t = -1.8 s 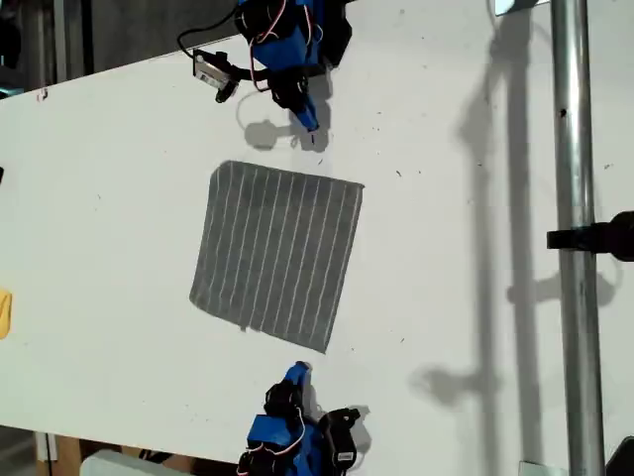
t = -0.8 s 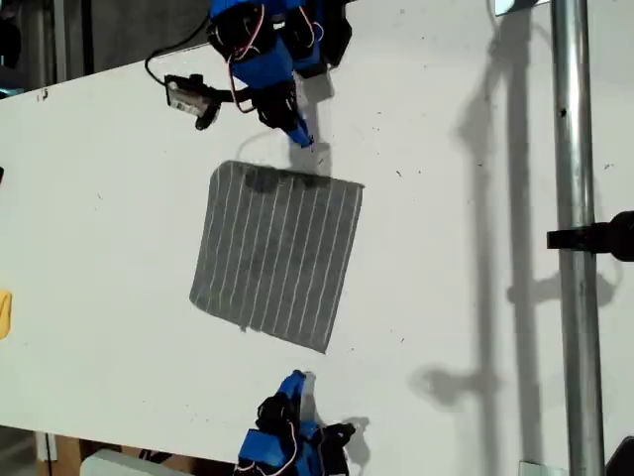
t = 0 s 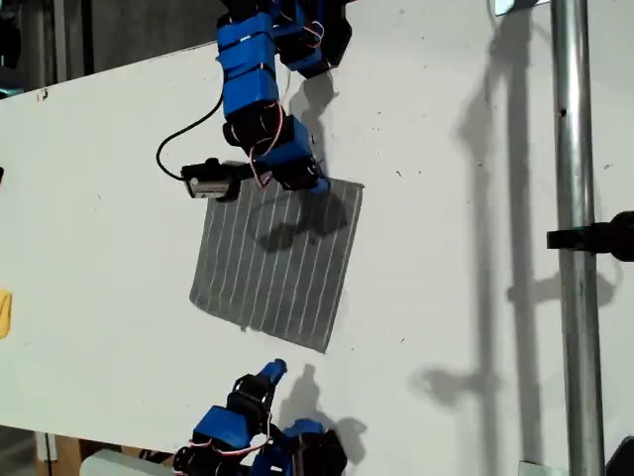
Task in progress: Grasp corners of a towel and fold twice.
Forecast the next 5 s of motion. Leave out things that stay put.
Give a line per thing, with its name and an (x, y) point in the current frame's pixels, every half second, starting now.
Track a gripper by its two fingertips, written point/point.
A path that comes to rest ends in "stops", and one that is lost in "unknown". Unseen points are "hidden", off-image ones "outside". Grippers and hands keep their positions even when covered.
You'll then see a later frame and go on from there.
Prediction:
robot's left gripper: (280, 363)/(280, 363) (281, 361)/(281, 361) (282, 362)/(282, 362) (283, 363)/(283, 363) (288, 355)/(288, 354) (303, 338)/(319, 312) (308, 338)/(317, 320) (317, 337)/(318, 336) (310, 344)/(320, 322) (324, 346)/(336, 321) (322, 338)/(322, 338)
robot's right gripper: (319, 185)/(317, 176) (332, 179)/(315, 147) (335, 186)/(324, 168) (333, 195)/(333, 194) (334, 196)/(334, 196) (338, 196)/(338, 195) stops

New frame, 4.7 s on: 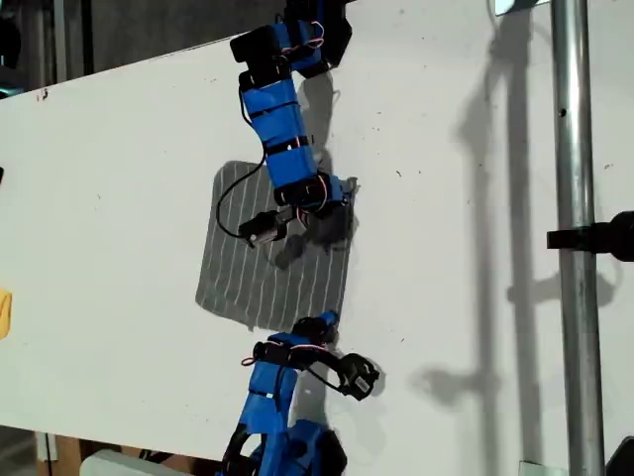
grey striped towel: (278, 251) (282, 252) (328, 258) (293, 247) (257, 237) (271, 239) (272, 242) (273, 247) stops
robot's left gripper: (324, 341)/(332, 325) (323, 339)/(323, 338) (353, 354)/(353, 353) (283, 318)/(284, 318) (224, 307)/(224, 306) (265, 315)/(265, 314) (272, 324)/(280, 304) (258, 365)/(266, 327) (316, 367)/(316, 350) (297, 349)/(295, 326) (313, 306)/(316, 280)
robot's right gripper: (340, 192)/(340, 192) (341, 193)/(341, 192) (393, 192)/(393, 191) (309, 158)/(309, 158) (234, 150)/(233, 150) (283, 165)/(283, 164) (289, 151)/(285, 134) (278, 114)/(279, 86) (308, 108)/(313, 85) stops

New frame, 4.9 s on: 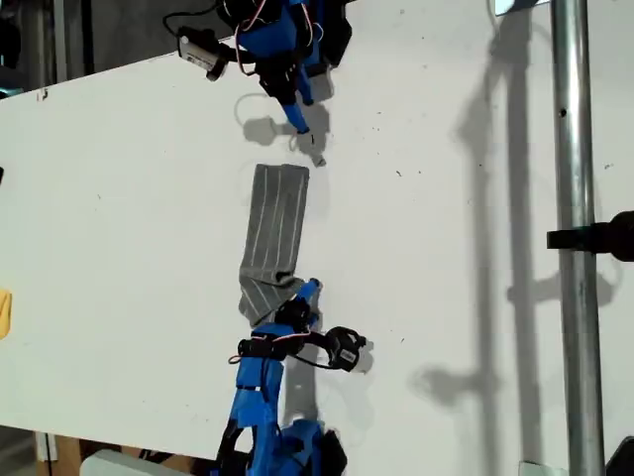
robot's left gripper: (313, 309)/(316, 283) (299, 297)/(304, 266) (288, 296)/(289, 290) (284, 311)/(285, 306) (259, 326)/(261, 318) (264, 337)/(268, 315) (259, 347)/(263, 305) (305, 363)/(305, 348) (310, 364)/(310, 364) stops
robot's right gripper: (305, 110)/(311, 89) (306, 110)/(311, 90) (307, 110)/(312, 91) (307, 110)/(311, 91) (307, 110)/(311, 92) (308, 110)/(312, 92) (308, 110)/(312, 92) (309, 110)/(313, 91) (311, 109)/(315, 88) (282, 141)/(288, 105) (292, 168)/(297, 133)

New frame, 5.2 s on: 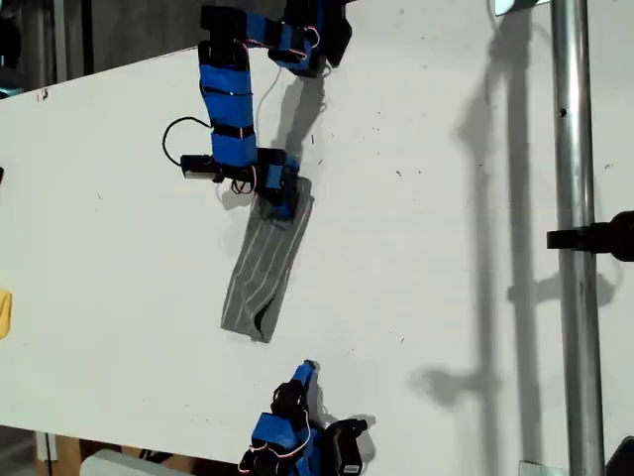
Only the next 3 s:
grey striped towel: (267, 258) (264, 216) (279, 180) (270, 198) (266, 202) stops
robot's right gripper: (290, 178)/(295, 146) (274, 148)/(274, 147) (273, 147)/(273, 146) (251, 207)/(252, 193) (231, 185)/(233, 169) (287, 128)/(289, 126) (286, 125)/(287, 122)

